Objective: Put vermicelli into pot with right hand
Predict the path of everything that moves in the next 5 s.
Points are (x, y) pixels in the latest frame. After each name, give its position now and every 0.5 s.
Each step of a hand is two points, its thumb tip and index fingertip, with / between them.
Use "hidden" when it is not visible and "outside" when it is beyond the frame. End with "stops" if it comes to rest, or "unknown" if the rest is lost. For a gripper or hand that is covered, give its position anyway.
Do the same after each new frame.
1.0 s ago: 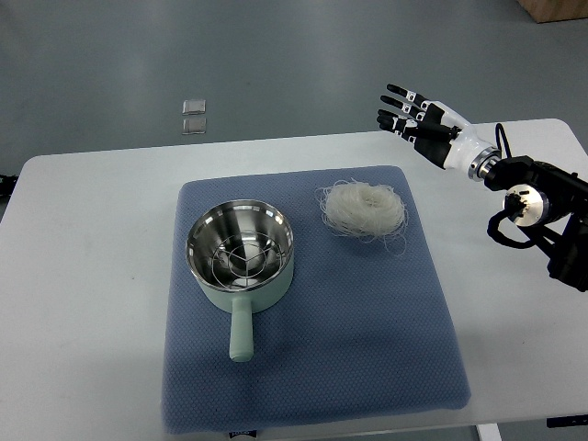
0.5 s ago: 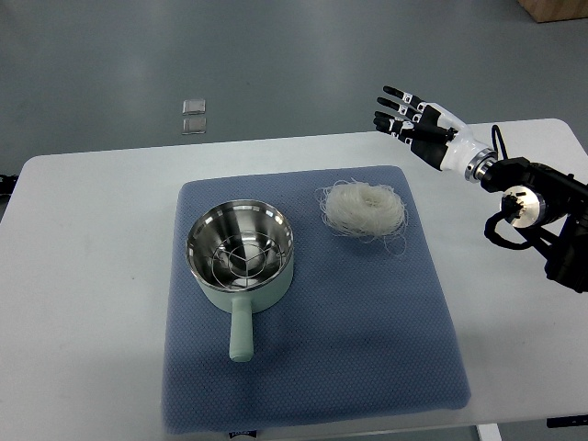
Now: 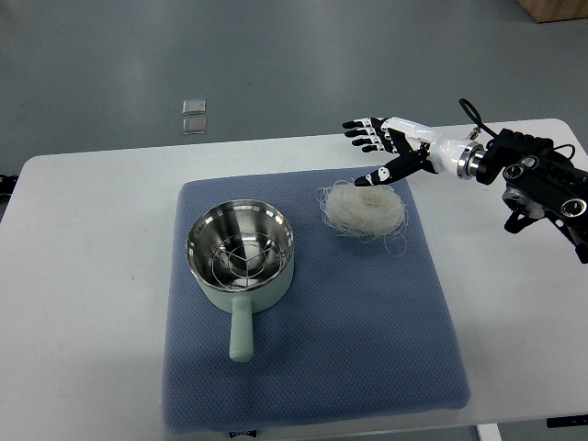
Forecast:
white vermicelli bundle: (364, 209) (364, 209) (364, 209) (364, 209) (365, 210) (366, 210) (341, 183) (310, 149) (236, 208) (228, 240) (231, 249)
right robot hand: (356, 183)/(343, 125) (368, 212)/(329, 160) (369, 221)/(331, 173) (369, 232)/(334, 185) (368, 224)/(339, 185) (366, 215)/(344, 185) (340, 183)/(315, 155) (308, 146)/(277, 117) (234, 203)/(193, 175) (226, 241)/(167, 215) (239, 245)/(163, 206)

